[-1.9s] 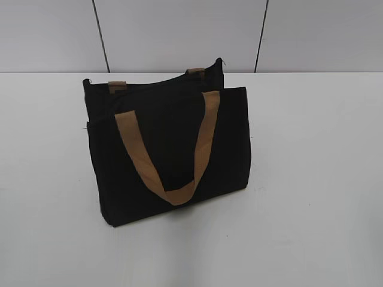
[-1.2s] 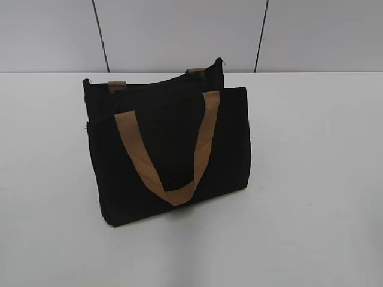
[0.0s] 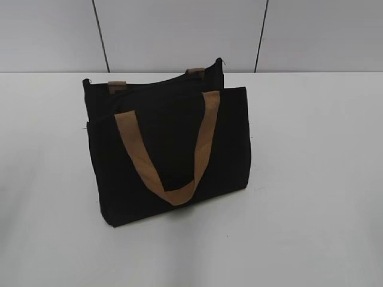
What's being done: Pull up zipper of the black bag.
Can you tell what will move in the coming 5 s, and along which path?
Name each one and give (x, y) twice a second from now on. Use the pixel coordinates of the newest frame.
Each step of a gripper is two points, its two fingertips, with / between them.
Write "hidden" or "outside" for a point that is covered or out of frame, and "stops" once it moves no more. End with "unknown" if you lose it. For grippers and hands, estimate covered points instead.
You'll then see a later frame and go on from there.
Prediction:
robot's left gripper: outside outside outside/(10, 125) (59, 160)/(72, 164) (81, 174)/(97, 183) (79, 167)/(98, 175) (84, 170)/(102, 178) (83, 170)/(101, 178) (92, 155)/(110, 162) (95, 165)/(112, 173) (99, 168)/(110, 172)

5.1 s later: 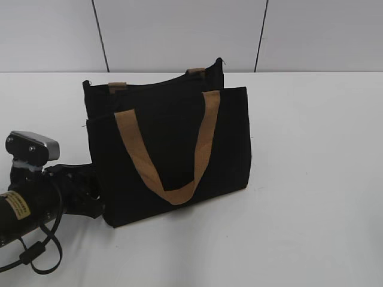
metal zipper pull with ring: hidden hidden hidden hidden hidden (83, 126) (84, 104) (87, 93) (90, 86) (87, 91) (87, 89)
robot's left gripper: (99, 168)/(110, 172) (99, 168)/(110, 172) (99, 167)/(110, 171) (105, 155)/(115, 159) (109, 156)/(111, 157) (103, 148)/(104, 148) (63, 82)/(64, 82) (52, 61)/(53, 61) (60, 54)/(60, 54) (59, 64)/(60, 64) (57, 61)/(58, 62)
robot's right gripper: outside outside outside outside outside outside outside outside outside outside (281, 175)/(291, 153)

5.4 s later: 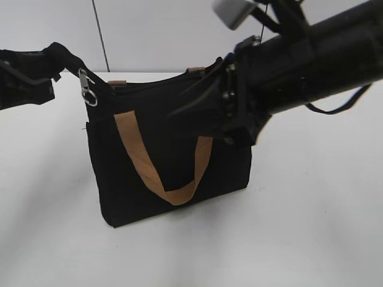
robot's left gripper: (57, 61)/(58, 62) (57, 61)/(58, 62) (57, 61)/(58, 62) (57, 61)/(58, 62) (57, 61)/(58, 61) (57, 59)/(57, 59) (54, 52)/(55, 53) (54, 54)/(54, 54) (54, 57)/(55, 57) (54, 60)/(55, 60) (54, 87)/(55, 88)
robot's right gripper: (174, 124)/(185, 104) (92, 118)/(104, 100) (91, 113)/(106, 98) (91, 104)/(101, 94) (88, 103)/(99, 93) (85, 104)/(95, 95) (91, 115)/(101, 106) (96, 110)/(106, 102) (87, 109)/(97, 100) (90, 94)/(92, 93) (87, 89)/(87, 89)

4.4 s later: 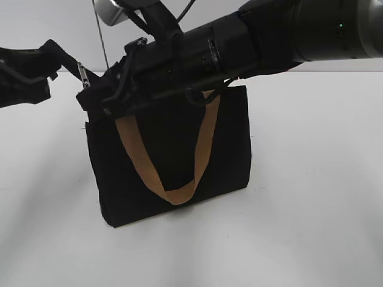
metal zipper pull with ring: (85, 81) (85, 84) (81, 80) (83, 80) (89, 83) (91, 86) (92, 90) (101, 92) (145, 78) (166, 79) (185, 81)
robot's left gripper: (54, 60)/(55, 60) (54, 78)/(55, 78) (54, 98)/(54, 98) (50, 114)/(51, 114) (50, 114)/(51, 115) (50, 116)/(50, 116) (45, 127)/(46, 127) (34, 129)/(35, 129) (35, 126)/(36, 126) (34, 130)/(34, 130) (33, 131)/(33, 131)
robot's right gripper: (84, 99)/(92, 92) (92, 96)/(92, 96) (84, 85)/(84, 85) (93, 79)/(93, 79) (103, 78)/(103, 78) (109, 87)/(109, 87) (109, 88)/(109, 88) (118, 91)/(118, 91) (158, 75)/(158, 75) (217, 69)/(217, 69) (230, 73)/(230, 73)

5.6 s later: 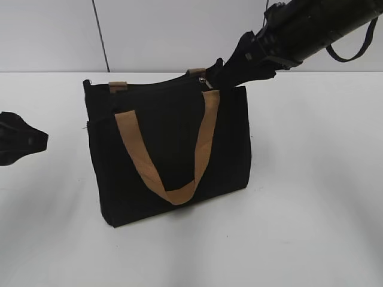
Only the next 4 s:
robot's left gripper: (21, 139)/(46, 143) outside/(8, 155) outside outside stops
robot's right gripper: (218, 83)/(234, 75) (254, 116)/(272, 105) (335, 169)/(357, 150) outside outside stops

